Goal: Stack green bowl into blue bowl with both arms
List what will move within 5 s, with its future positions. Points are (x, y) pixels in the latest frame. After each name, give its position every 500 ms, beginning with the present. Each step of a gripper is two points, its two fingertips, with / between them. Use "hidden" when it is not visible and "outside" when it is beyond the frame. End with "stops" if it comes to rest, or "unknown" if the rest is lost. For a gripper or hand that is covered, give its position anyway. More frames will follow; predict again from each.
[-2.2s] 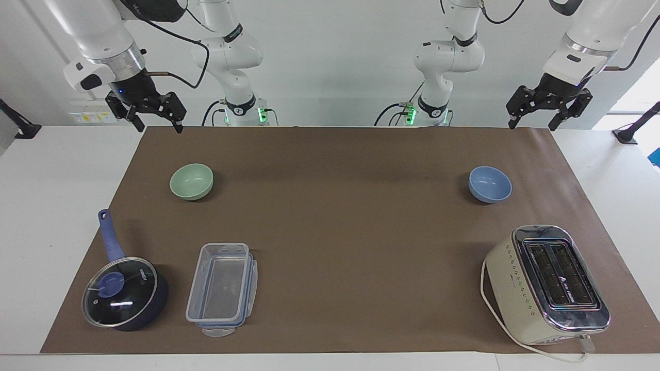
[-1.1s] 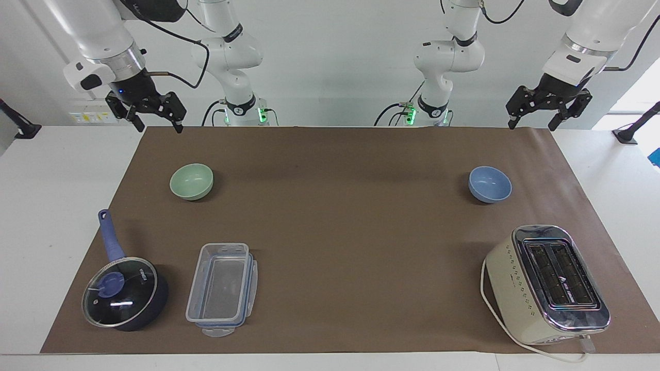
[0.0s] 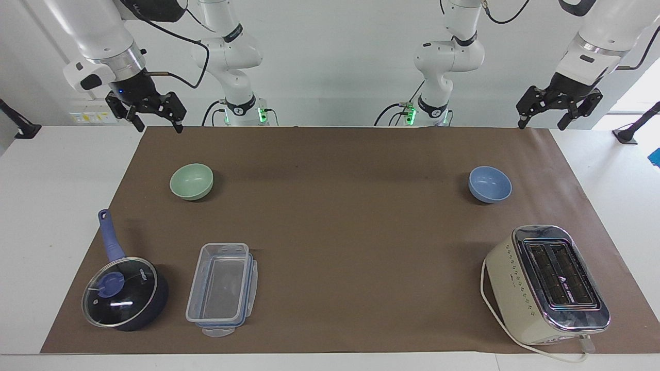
blue bowl: (490, 184) (490, 184) (490, 184) (490, 184) (490, 184) (490, 184) (490, 184) (490, 184) (493, 183) (486, 176) (431, 180)
robot's left gripper: (524, 126)/(561, 127) (521, 126)/(559, 127) (524, 126)/(561, 127) (525, 141)/(557, 146) (526, 156)/(550, 165) (516, 176)/(537, 186) (506, 184)/(525, 192) (502, 191)/(512, 195) (509, 192)/(510, 192) (506, 184)/(507, 184) (449, 185)/(450, 185)

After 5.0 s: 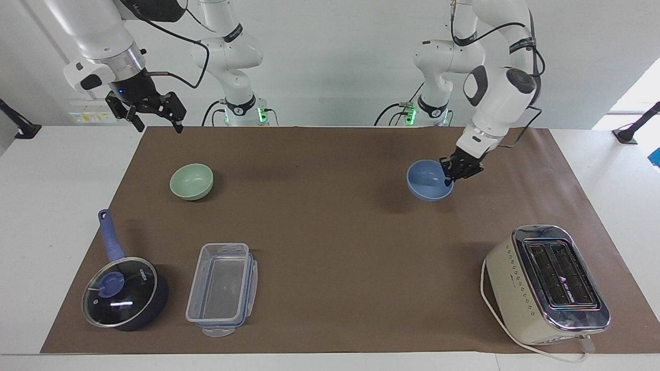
blue bowl: (430, 180) (366, 186) (338, 185) stops
robot's left gripper: (447, 185)/(448, 185) (384, 189)/(385, 189) (355, 190)/(356, 190) (344, 188)/(362, 190) (374, 185)/(404, 187) (458, 167)/(492, 170) (511, 147)/(550, 149) (519, 141)/(559, 143) (510, 132)/(549, 134) stops
robot's right gripper: (143, 129)/(179, 131) (143, 129)/(179, 131) (143, 129)/(179, 131) (143, 129)/(179, 131) (142, 130)/(178, 131) (143, 140)/(179, 141) (142, 165)/(176, 162) (152, 181)/(181, 176) (155, 186)/(183, 180) (167, 186)/(177, 184) (165, 180)/(166, 180)

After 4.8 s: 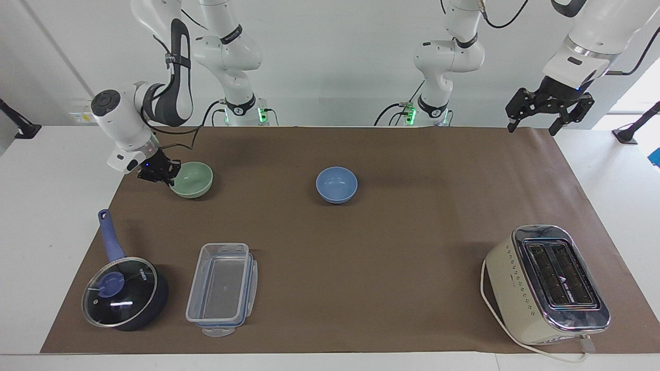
green bowl: (191, 179) (193, 171) (244, 168) (309, 166) (337, 169) (338, 173) (338, 176) (338, 178) stops
robot's right gripper: (170, 184)/(171, 184) (169, 178)/(171, 178) (219, 175)/(220, 174) (296, 168)/(297, 168) (322, 175)/(323, 175) (318, 178)/(319, 178) (318, 180)/(319, 180) (318, 183)/(319, 183) (316, 183)/(318, 183) (306, 185)/(328, 181) (255, 179)/(287, 177)

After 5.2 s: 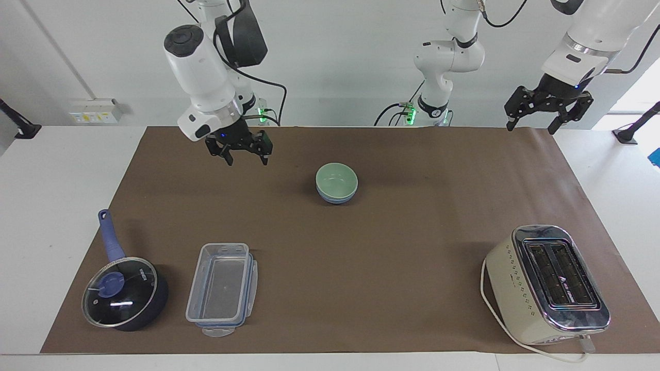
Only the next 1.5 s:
robot's right gripper: (232, 164)/(264, 163) (181, 145)/(215, 146) (141, 131)/(177, 132) (141, 117)/(180, 118)

